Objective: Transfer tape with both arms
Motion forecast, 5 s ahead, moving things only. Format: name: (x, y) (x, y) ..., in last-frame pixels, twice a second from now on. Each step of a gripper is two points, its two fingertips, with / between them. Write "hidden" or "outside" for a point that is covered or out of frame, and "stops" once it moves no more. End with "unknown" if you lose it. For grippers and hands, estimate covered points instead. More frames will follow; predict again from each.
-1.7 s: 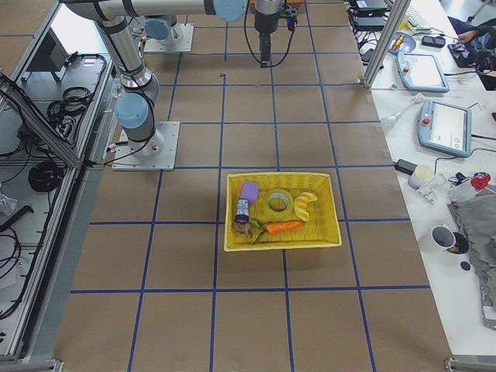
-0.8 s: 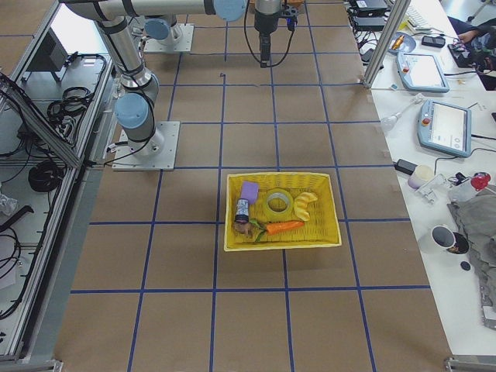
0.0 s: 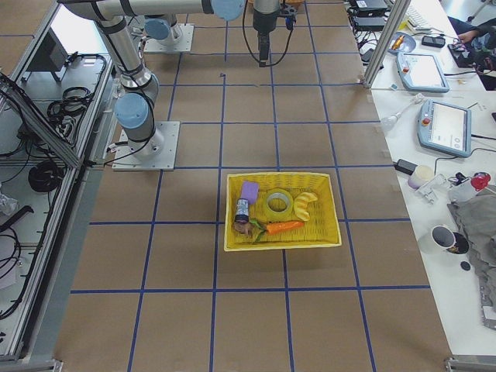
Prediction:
yellow tape roll: (278, 204) (278, 204) (278, 204) (278, 204) (278, 204) (278, 204) (278, 204) (278, 204) (279, 205) (281, 197) (287, 177)
robot's right gripper: (261, 51)/(262, 67) (259, 53)/(259, 68) (256, 54)/(257, 69) (261, 55)/(261, 70) (278, 87)/(274, 105) (291, 146)/(288, 166) (292, 177)/(287, 197) (285, 186)/(278, 204) (283, 188)/(276, 205) (281, 195)/(279, 199) (289, 173)/(287, 177)

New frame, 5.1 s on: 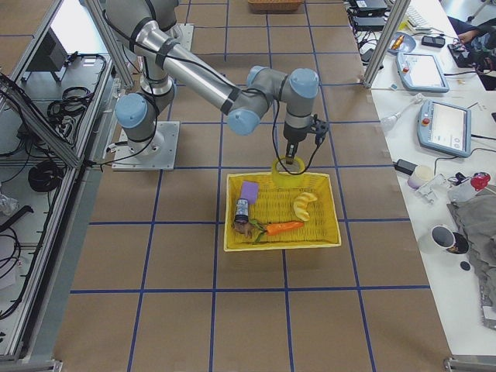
yellow tape roll: (288, 172) (285, 121) (283, 97) (280, 90) (278, 84) stops
robot's left gripper: outside outside outside outside outside outside outside outside (291, 13)/(291, 23) (294, 38)/(293, 47) (285, 55)/(283, 64)
robot's right gripper: (291, 159)/(290, 163) (292, 105)/(290, 108) (288, 75)/(285, 78) (287, 70)/(284, 73) (284, 72)/(281, 74) (294, 58)/(284, 68) (296, 61)/(288, 74) (286, 63)/(283, 77) (285, 61)/(283, 76) (274, 60)/(272, 74) (270, 57)/(271, 72)

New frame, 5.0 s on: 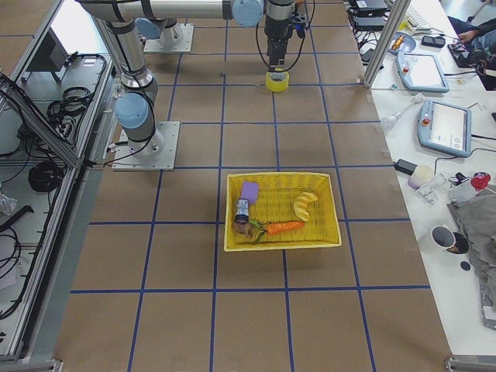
yellow tape roll: (277, 81) (277, 81) (280, 75) (283, 68) (286, 62) hidden hidden hidden hidden hidden hidden
robot's left gripper: (286, 54)/(283, 64) (281, 63)/(279, 72) (281, 70)/(280, 76) (284, 70)/(283, 72) (290, 48)/(289, 50) (292, 2)/(292, 3) outside outside outside outside outside

